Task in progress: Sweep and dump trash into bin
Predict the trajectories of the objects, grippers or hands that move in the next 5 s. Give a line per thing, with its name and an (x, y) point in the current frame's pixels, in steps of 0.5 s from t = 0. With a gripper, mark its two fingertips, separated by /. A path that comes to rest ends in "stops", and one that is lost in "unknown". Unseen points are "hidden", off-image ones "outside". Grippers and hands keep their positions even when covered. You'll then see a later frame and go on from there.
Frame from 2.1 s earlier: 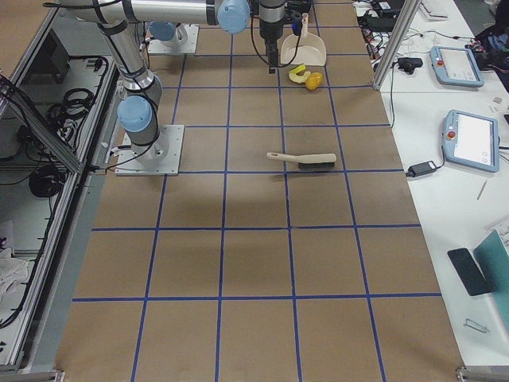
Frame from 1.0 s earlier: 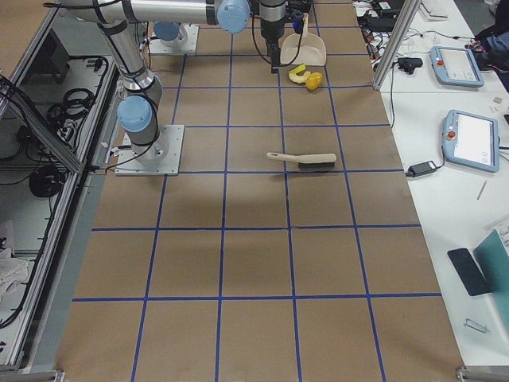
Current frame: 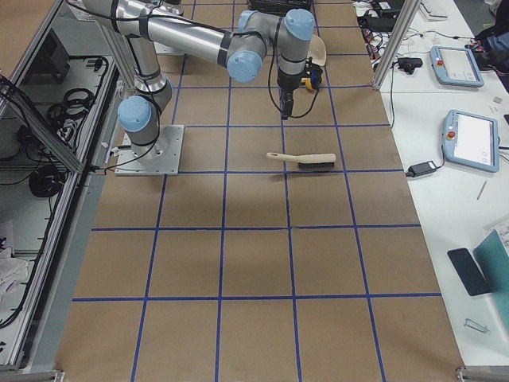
beige hand brush with black bristles: (307, 160) (307, 160) (307, 160) (307, 160) (307, 160) (307, 160) (307, 160) (307, 159) (306, 158) (307, 151) (310, 132)
robot's left gripper: (306, 1)/(290, 4) (311, 11)/(295, 12) (314, 19)/(298, 18) (314, 22)/(299, 22) (314, 22)/(298, 22) (312, 23)/(297, 23) (310, 24)/(298, 24) (307, 25)/(301, 25) stops
robot's right gripper: (284, 103)/(285, 121) (287, 127)/(291, 145) (284, 139)/(288, 157) (282, 146)/(285, 164) (281, 150)/(283, 166) (281, 152)/(281, 166) (279, 153)/(279, 166) (278, 153)/(279, 165) (276, 156)/(277, 161) (278, 147)/(279, 153) (283, 125)/(284, 130)

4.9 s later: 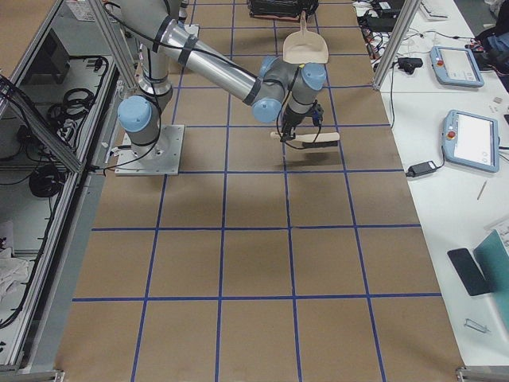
beige hand brush with black bristles: (310, 139) (308, 114) (307, 103) (305, 93) (304, 85) (303, 79) (302, 74) (301, 67) (299, 60) (298, 53) (300, 48)
yellow sponge: hidden hidden hidden hidden (298, 68) (299, 66) (300, 63) (302, 58) (305, 52) stops
orange-yellow toy potato: hidden (314, 80) (314, 80) (314, 80) (315, 78) (317, 75) (319, 72) (321, 68) (323, 64) stops
pale curved bread piece: hidden hidden hidden hidden (299, 76) (300, 72) (301, 68) (301, 63) (302, 59) stops
robot's right gripper: (282, 132)/(283, 137) (282, 109)/(282, 114) (279, 90)/(279, 94) (279, 83)/(279, 87) (277, 77)/(276, 81) (275, 75)/(274, 79) (276, 66)/(275, 70) (277, 58)/(275, 62) (274, 51)/(273, 55) (273, 42)/(271, 46) (271, 33)/(269, 37)

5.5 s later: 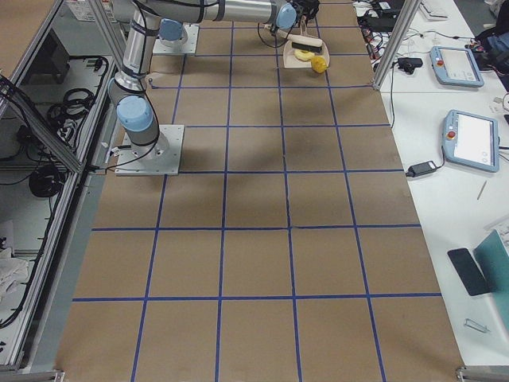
beige hand brush with black bristles: (302, 42) (311, 58) (319, 72) (314, 70) (309, 68) (305, 65) (301, 60) (298, 56) (305, 63) (313, 70) (317, 92)
beige dustpan: (306, 49) (306, 49) (306, 49) (306, 49) (306, 49) (306, 49) (306, 49) (306, 48) (307, 47) (308, 46) (308, 34)
yellow sponge: (305, 49) (306, 50) (306, 51) (306, 51) (306, 51) (305, 49) (303, 46) (302, 44) (304, 43) (305, 43) (305, 32)
orange-yellow toy potato: (318, 64) (318, 64) (318, 64) (317, 62) (316, 60) (316, 58) (318, 56) (319, 53) (320, 52) (322, 50) hidden
robot's left gripper: (306, 27)/(300, 27) (306, 27)/(300, 27) (306, 27)/(300, 27) (305, 25)/(300, 25) (305, 25)/(299, 25) (305, 25)/(299, 25) (305, 25)/(300, 25) (305, 25)/(300, 25) (306, 24)/(300, 24) (306, 23)/(301, 23) (307, 17)/(301, 17)
robot's right gripper: (275, 30)/(273, 34) (285, 50)/(284, 54) (292, 68)/(292, 72) (292, 72)/(291, 76) (286, 68)/(286, 72) (279, 62)/(278, 66) (273, 54)/(273, 58) (272, 50)/(271, 54) (275, 50)/(274, 54) (283, 55)/(282, 58) (291, 86)/(291, 91)

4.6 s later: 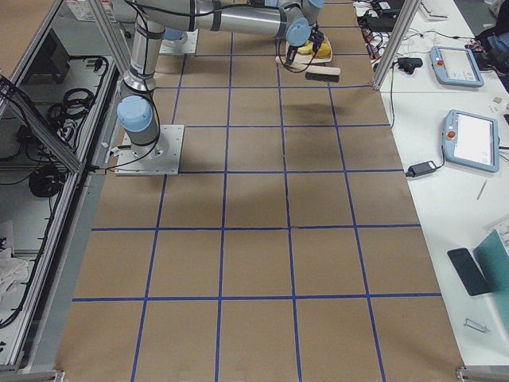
beige hand brush with black bristles: (314, 71) (318, 96) (320, 119) (319, 136) (318, 152) (317, 156) (317, 156) (315, 158) (313, 158) (311, 158) (309, 158)
beige dustpan: (309, 45) (308, 32) (307, 24) hidden hidden hidden hidden hidden hidden hidden hidden
yellow sponge: (305, 43) (305, 30) (305, 22) hidden hidden hidden hidden hidden hidden hidden hidden
robot's left gripper: (307, 22)/(301, 23) (307, 15)/(301, 15) outside outside outside outside outside outside outside outside outside
robot's right gripper: (285, 58)/(284, 62) (292, 92)/(291, 96) (289, 121)/(289, 125) (289, 143)/(289, 148) (288, 148)/(288, 153) (288, 149)/(288, 155) (288, 150)/(287, 155) (286, 152)/(286, 157) (285, 152)/(285, 157) (284, 153)/(284, 158) (283, 151)/(283, 162)

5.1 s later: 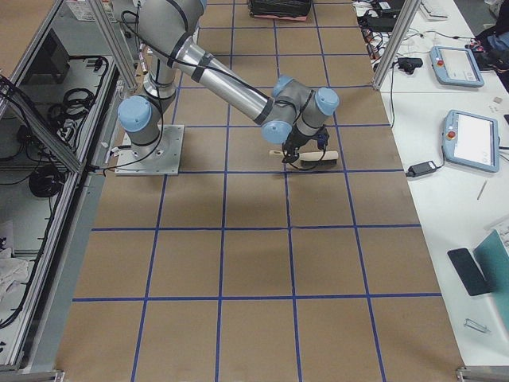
beige dustpan: hidden hidden hidden hidden hidden (310, 23) (312, 34) (306, 42) (303, 46) stops
robot's left gripper: outside outside outside outside outside outside (310, 12)/(304, 12) (306, 20)/(300, 20) (305, 21)/(299, 21) (314, 5)/(298, 6) outside
robot's right gripper: (284, 150)/(283, 162) (295, 141)/(295, 158) (298, 119)/(298, 138) (289, 88)/(290, 105) (282, 75)/(286, 91) (279, 72)/(284, 88) (278, 72)/(283, 88) (277, 70)/(282, 85) (273, 67)/(279, 82) stops

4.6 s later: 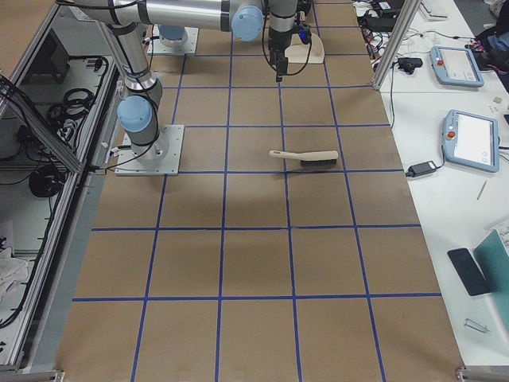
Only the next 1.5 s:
robot's left gripper: (314, 2)/(297, 3) outside outside outside

